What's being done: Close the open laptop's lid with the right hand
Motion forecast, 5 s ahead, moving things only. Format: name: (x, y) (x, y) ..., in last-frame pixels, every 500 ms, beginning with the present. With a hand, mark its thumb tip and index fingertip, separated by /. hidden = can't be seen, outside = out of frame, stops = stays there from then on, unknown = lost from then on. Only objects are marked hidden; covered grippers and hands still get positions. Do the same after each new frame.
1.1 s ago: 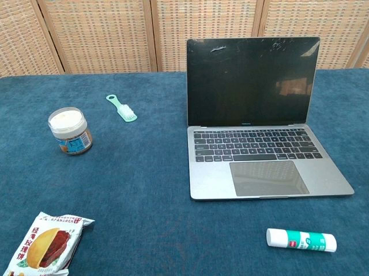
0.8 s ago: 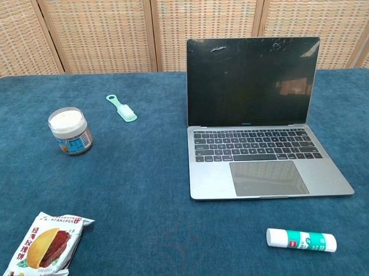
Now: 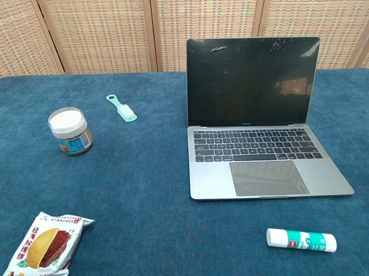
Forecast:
right robot hand: outside outside (347, 100)/(310, 24) (255, 36)/(223, 10) (233, 16)/(210, 19) (249, 8)/(232, 17) (261, 13)/(248, 25) (254, 20)/(241, 32) (252, 22)/(240, 34) (254, 22)/(242, 38) (258, 24)/(248, 40)

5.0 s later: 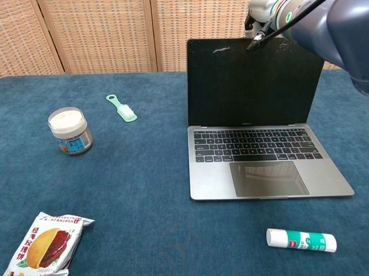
silver laptop: (259, 120) (260, 120) (261, 120) (262, 123) (264, 128) (265, 140) (266, 154) (266, 161) (266, 162) (264, 163) (264, 163)
right robot hand: (258, 24)/(248, 40) (260, 20)/(252, 39) (267, 18)/(258, 40) (276, 26)/(267, 48) (283, 33)/(274, 59) (295, 53)/(284, 81) (306, 83)/(294, 110) (314, 109)/(302, 134) (318, 131)/(306, 155) (321, 140)/(309, 163) (330, 128)/(315, 127)

